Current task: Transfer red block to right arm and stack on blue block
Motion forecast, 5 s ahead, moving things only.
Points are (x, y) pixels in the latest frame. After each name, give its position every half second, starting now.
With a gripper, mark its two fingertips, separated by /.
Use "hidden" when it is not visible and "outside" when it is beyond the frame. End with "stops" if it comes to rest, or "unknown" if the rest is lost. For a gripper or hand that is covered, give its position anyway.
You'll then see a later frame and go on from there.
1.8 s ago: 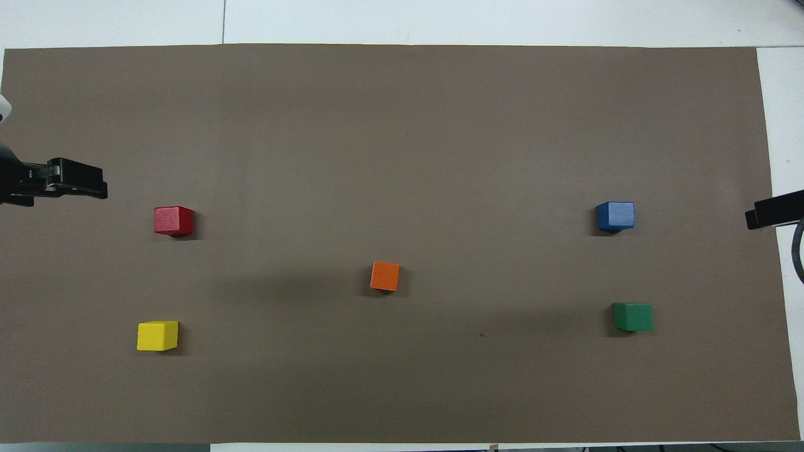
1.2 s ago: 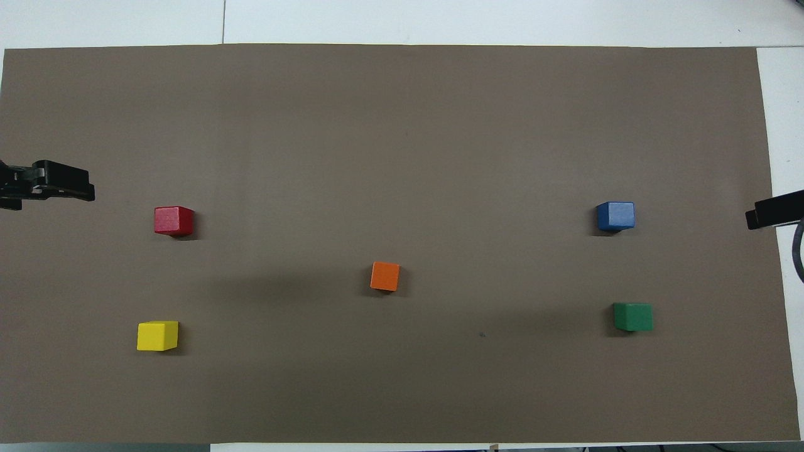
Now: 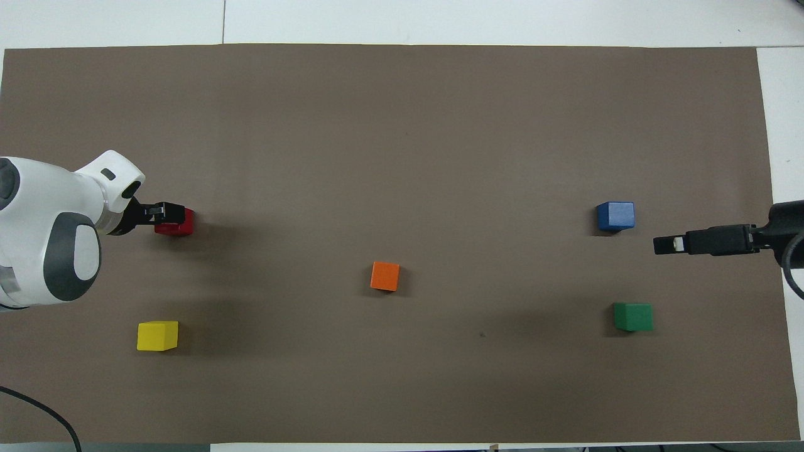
red block: (175, 221) (169, 211) (200, 213) (320, 242) (399, 221) (423, 262) (431, 295) (428, 297) (424, 296) (422, 292) (448, 264)
robot's left gripper: (178, 215)/(133, 220) (179, 217)/(151, 221) (193, 179)/(171, 202) (323, 225)/(310, 264) (402, 196)/(408, 237) (426, 248)/(433, 289) (430, 274)/(436, 313) (426, 276)/(432, 314) (420, 267)/(429, 319) (331, 207)/(345, 273) (237, 211)/(218, 267)
robot's right gripper: (675, 245)/(652, 246) (608, 227)/(614, 227) (535, 241)/(568, 238) (499, 258)/(548, 258) (462, 279)/(517, 278) (439, 296)/(492, 293) (414, 288)/(467, 286) (410, 292)/(442, 292) (407, 290)/(437, 290) (407, 288)/(437, 288) (424, 257)/(456, 253)

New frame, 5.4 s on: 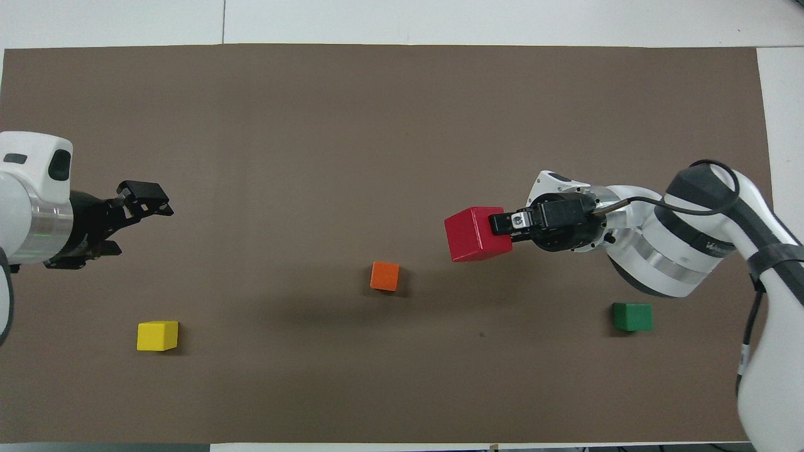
red block: (479, 234) (558, 236) (611, 250) (640, 234) (650, 212) (634, 205) (630, 207) (626, 209) stops
robot's left gripper: (164, 207)/(116, 244) (144, 186)/(82, 205) (145, 189)/(80, 205) (149, 187)/(84, 200) (156, 186)/(93, 199) stops
robot's right gripper: (460, 235)/(491, 225) (545, 238)/(564, 225) (616, 260)/(602, 256) (660, 226)/(624, 227) (664, 202)/(629, 204) (650, 201)/(619, 201) (645, 202)/(616, 202) (639, 205)/(611, 206) (639, 206)/(611, 207) (651, 204)/(605, 205) (684, 177)/(632, 181)

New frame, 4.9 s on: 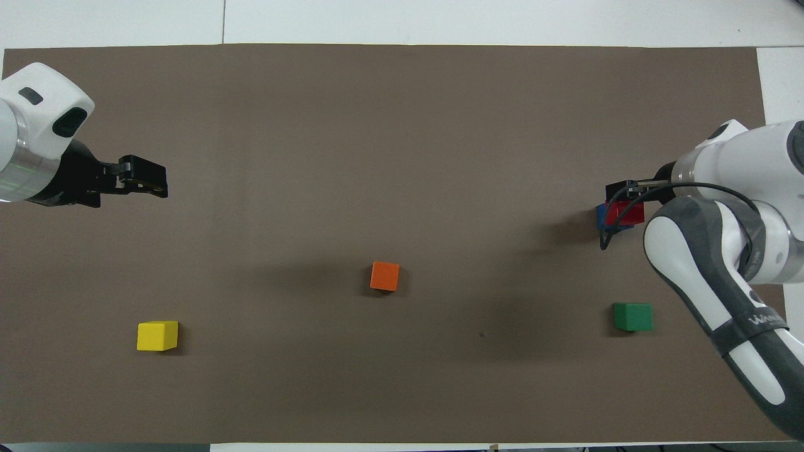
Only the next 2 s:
robot's right gripper: (674, 183)/(624, 186) (733, 191)/(673, 197) (783, 209)/(715, 215) outside/(739, 209) outside/(739, 209)

